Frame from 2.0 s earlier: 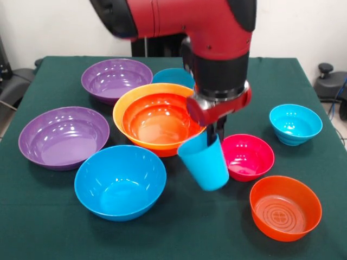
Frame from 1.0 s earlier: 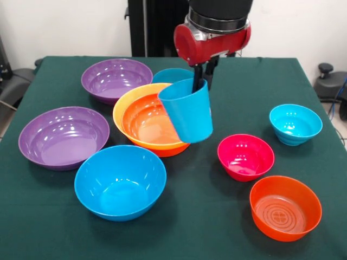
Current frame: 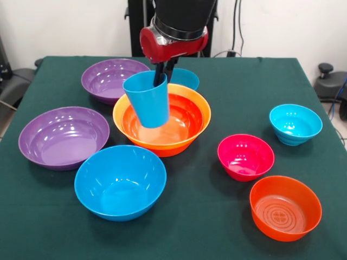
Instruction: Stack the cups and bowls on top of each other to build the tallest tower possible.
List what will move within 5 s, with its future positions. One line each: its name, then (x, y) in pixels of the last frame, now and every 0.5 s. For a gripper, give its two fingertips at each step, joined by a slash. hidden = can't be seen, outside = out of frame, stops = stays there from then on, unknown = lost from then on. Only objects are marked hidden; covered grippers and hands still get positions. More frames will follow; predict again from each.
blue plastic cup: (147, 99) (147, 101) (149, 105) (153, 109) (153, 113) (155, 120) stops
gripper: (164, 85)/(164, 85) (163, 88)/(163, 88) (164, 95)/(164, 95) (168, 97)/(168, 97) (166, 99)/(166, 99) (175, 97)/(160, 104) (180, 94)/(164, 102) (195, 83)/(178, 91) (235, 100)/(219, 108) (255, 127)/(238, 136) (236, 142)/(218, 150)

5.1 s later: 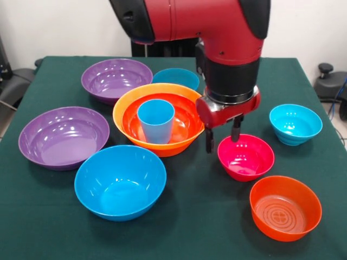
gripper: (236, 142)/(218, 150) (228, 145)/(210, 152) (235, 144)/(216, 152) (232, 147)/(213, 155) (230, 153)/(213, 160) (230, 156)/(213, 163) (230, 157)/(213, 163) (231, 159)/(214, 166) (233, 160)/(215, 167) (233, 161)/(216, 167) (232, 162)/(219, 167)

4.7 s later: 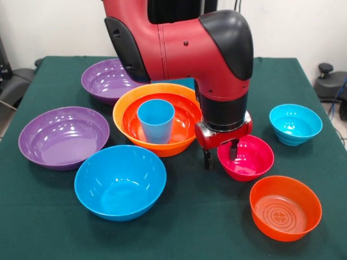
small pink bowl: (246, 157) (252, 155) (254, 154) (260, 141) (264, 118) (252, 97) (203, 86) (161, 68) (156, 68) (164, 73) (168, 80)
gripper: (233, 161)/(216, 167) (234, 165)/(233, 166) (236, 162)/(236, 162) (240, 150)/(240, 150) (243, 125)/(243, 125) (223, 106)/(223, 106) (177, 95)/(177, 95) (139, 77)/(139, 77) (135, 77)/(135, 77) (142, 82)/(142, 82) (149, 91)/(149, 91)

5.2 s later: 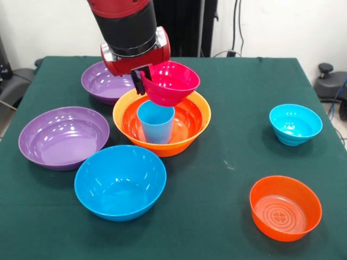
small pink bowl: (169, 83) (166, 86) (170, 86) (168, 88) (163, 94) (159, 104) stops
gripper: (149, 93)/(149, 93) (146, 96)/(146, 96) (150, 96)/(150, 96) (148, 97)/(148, 97) (141, 104)/(141, 104) (139, 113)/(139, 113) (138, 114)/(138, 114) (138, 114)/(138, 114) (138, 114)/(138, 114) (139, 114)/(139, 114) (137, 111)/(137, 111)

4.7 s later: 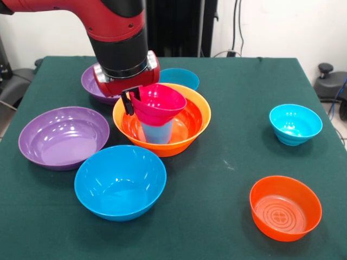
small pink bowl: (157, 104) (157, 104) (157, 105) (158, 107) (157, 107) (158, 107) (158, 102) (158, 96) (158, 93) (159, 94) (162, 95)
gripper: (138, 113)/(138, 113) (136, 110)/(136, 110) (139, 116)/(139, 116) (139, 117)/(139, 117) (139, 117)/(139, 117) (139, 116)/(139, 116) (140, 112)/(140, 112) (140, 104)/(140, 104) (140, 102)/(140, 102) (141, 103)/(141, 103) (144, 105)/(144, 105)

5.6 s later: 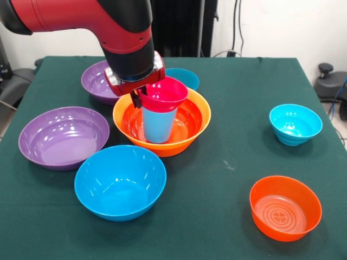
blue plastic cup: (159, 119) (160, 120) (156, 123) stops
small pink bowl: (162, 94) (165, 98) (158, 106) (157, 102) (159, 105) (159, 105) (157, 104) (154, 104) stops
gripper: (145, 106)/(145, 106) (147, 106)/(147, 106) (156, 103)/(137, 111) (156, 104)/(137, 112) (158, 104)/(139, 112) (158, 104)/(140, 112) (157, 104)/(138, 112) (150, 106)/(132, 113) (148, 106)/(129, 114) (146, 106)/(127, 113) (139, 101)/(120, 108)

